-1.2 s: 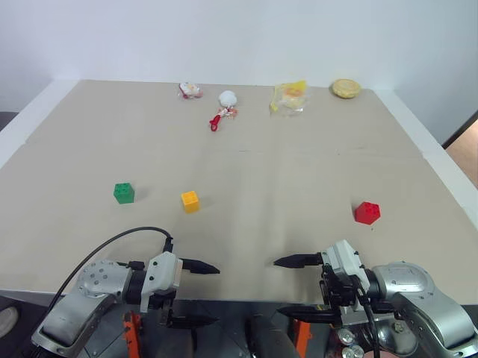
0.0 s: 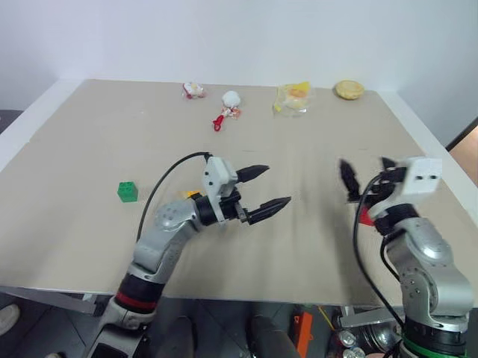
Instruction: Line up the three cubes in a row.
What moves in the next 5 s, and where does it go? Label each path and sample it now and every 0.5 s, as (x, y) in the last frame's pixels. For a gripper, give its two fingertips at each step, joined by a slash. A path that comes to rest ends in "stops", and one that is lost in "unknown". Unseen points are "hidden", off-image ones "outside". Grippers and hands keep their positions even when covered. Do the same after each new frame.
red cube: (367, 213) (367, 213) (371, 213) (365, 213) (330, 221) (295, 229) (281, 233) stops
left gripper: (270, 167)/(291, 198) (293, 172)/(312, 205) (299, 169)/(320, 202) (295, 172)/(315, 206) (270, 186)/(284, 221) (245, 200)/(253, 237) (221, 201)/(233, 231) (187, 191)/(213, 203) (163, 186)/(199, 184) (141, 188)/(174, 185) (120, 189)/(149, 185)
right gripper: (341, 159)/(383, 157) (361, 194)/(398, 196) (357, 206)/(385, 204) (352, 208)/(372, 207) (317, 216)/(329, 222) (282, 224)/(286, 237) (266, 216)/(266, 236) (262, 190)/(260, 219) (258, 169)/(254, 206) (249, 167)/(246, 205) (241, 164)/(238, 203)

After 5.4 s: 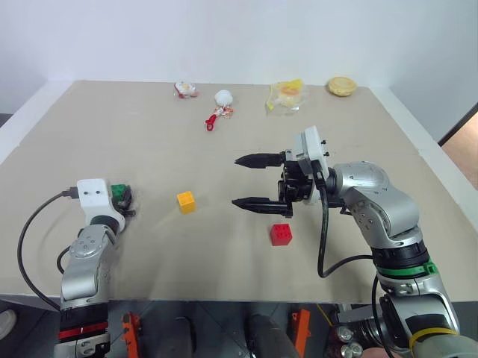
green cube: (119, 194) (173, 187) (227, 213) (241, 235) (244, 237) stops
yellow cube: (190, 201) (190, 201) (190, 201) (190, 201) (190, 201) (190, 201) (190, 201) (190, 201) (191, 207) (197, 229) (198, 234)
left gripper: (102, 190)/(128, 186) (170, 179)/(186, 186) (234, 204)/(240, 220) (251, 226)/(253, 243) (253, 224)/(256, 244) (240, 201)/(247, 233) (199, 173)/(209, 199) (194, 190)/(202, 213) (200, 202)/(203, 214) (211, 225)/(209, 241) (210, 230)/(209, 245)
right gripper: (234, 162)/(232, 202) (263, 170)/(261, 210) (289, 183)/(286, 224) (294, 187)/(289, 228) (295, 185)/(288, 226) (293, 181)/(287, 222) (283, 171)/(277, 213) (286, 171)/(279, 212) (288, 176)/(281, 216) (291, 194)/(288, 236) (292, 198)/(289, 240)

